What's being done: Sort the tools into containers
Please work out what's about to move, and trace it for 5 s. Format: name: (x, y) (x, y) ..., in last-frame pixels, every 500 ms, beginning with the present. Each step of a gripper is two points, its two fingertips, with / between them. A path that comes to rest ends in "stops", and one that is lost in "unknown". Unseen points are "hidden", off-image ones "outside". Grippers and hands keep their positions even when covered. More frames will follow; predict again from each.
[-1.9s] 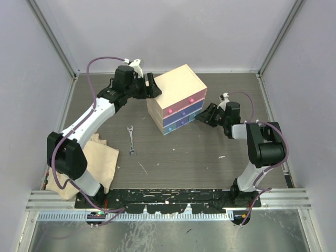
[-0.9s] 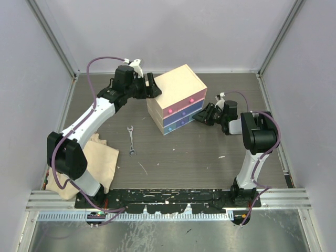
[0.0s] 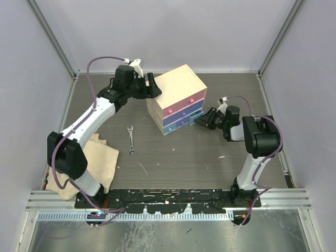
small light blue drawer: (192, 112) (196, 118) (199, 124) (201, 126) stops
robot's left gripper: (149, 93)/(161, 92) (149, 93)/(161, 92) (149, 93)/(161, 92) (150, 93)/(163, 93) (143, 94)/(158, 94) (122, 114)/(138, 113) (123, 130)/(139, 129) (122, 129)/(135, 127) (125, 129)/(136, 126) (128, 129)/(137, 128) (130, 129)/(135, 128)
robot's right gripper: (194, 121)/(196, 122) (199, 128)/(201, 129) (203, 135)/(205, 136) (205, 137)/(209, 139) (210, 133)/(219, 136) (216, 131)/(227, 138) (213, 137)/(223, 143) (209, 143)/(219, 147) (207, 145)/(216, 149) stops

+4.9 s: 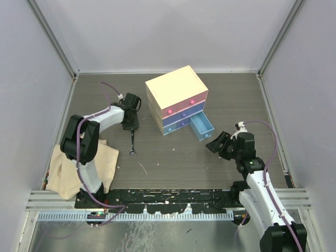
silver wrench: (133, 141) (139, 145) (147, 147) (148, 148) (148, 148) (147, 150) stops
robot's left gripper: (130, 129)/(135, 128) (136, 133)/(141, 131) (143, 136)/(147, 134) (144, 137)/(148, 134) (144, 137)/(148, 134) (142, 140)/(148, 136) (141, 148)/(148, 143) (141, 149)/(149, 144) (145, 146)/(147, 145) (148, 145)/(150, 145) (148, 145)/(150, 145)
robot's right gripper: (206, 145)/(215, 150) (193, 151)/(201, 153) (169, 162)/(179, 161) (153, 161)/(160, 160) (147, 160)/(152, 160) (147, 159)/(149, 159) (152, 160)/(153, 160) (152, 161)/(153, 160) (148, 159)/(149, 159) (146, 153)/(151, 152) (147, 155)/(151, 154)

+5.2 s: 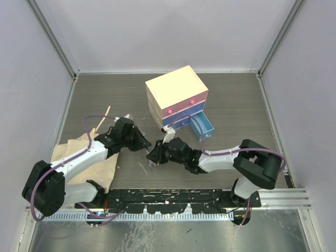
silver wrench: (148, 151) (170, 144) (192, 137) (205, 132) (206, 129) (205, 128) (204, 126) stops
robot's left gripper: (148, 145)/(149, 144) (144, 138)/(152, 134) (135, 113)/(147, 109) (138, 95)/(151, 91) (140, 92)/(153, 88) (145, 92)/(156, 88) (147, 92)/(158, 88) stops
robot's right gripper: (147, 156)/(149, 156) (156, 155)/(156, 155) (192, 142)/(192, 142) (205, 136)/(206, 136) (206, 134)/(207, 134) (204, 135)/(204, 135) (204, 131)/(204, 131) (202, 129)/(203, 129) (203, 130)/(204, 130) (203, 132)/(204, 133) (202, 128)/(202, 128)

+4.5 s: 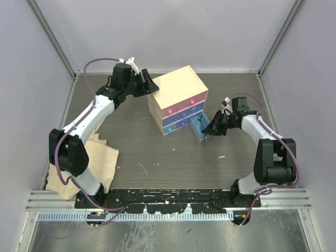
silver wrench: (203, 128) (202, 125) (201, 122) (200, 121) (200, 121) (200, 122) (200, 122) (199, 122) (199, 121) (195, 114) hidden
small light blue drawer: (201, 126) (202, 126) (202, 126) (202, 125) (203, 125) (203, 125) (203, 125) (203, 125) (202, 124) (197, 118) (193, 113)
robot's right gripper: (203, 132)/(204, 133) (202, 127)/(202, 128) (201, 125)/(201, 125) (202, 122)/(203, 123) (199, 121)/(202, 123) (204, 114)/(209, 117) (214, 121)/(219, 123) (214, 141)/(219, 144) (208, 138)/(212, 141) (202, 125)/(206, 128) (196, 119)/(200, 122)

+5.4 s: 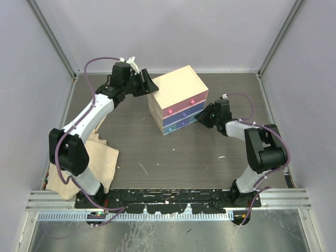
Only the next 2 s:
robot's left gripper: (149, 91)/(158, 89) (142, 92)/(154, 88) (125, 87)/(142, 85) (94, 116)/(114, 111) (88, 132)/(108, 126)
robot's right gripper: (195, 117)/(199, 120) (205, 123)/(215, 127) (211, 125)/(227, 130) (228, 125)/(245, 132) (230, 126)/(247, 134)

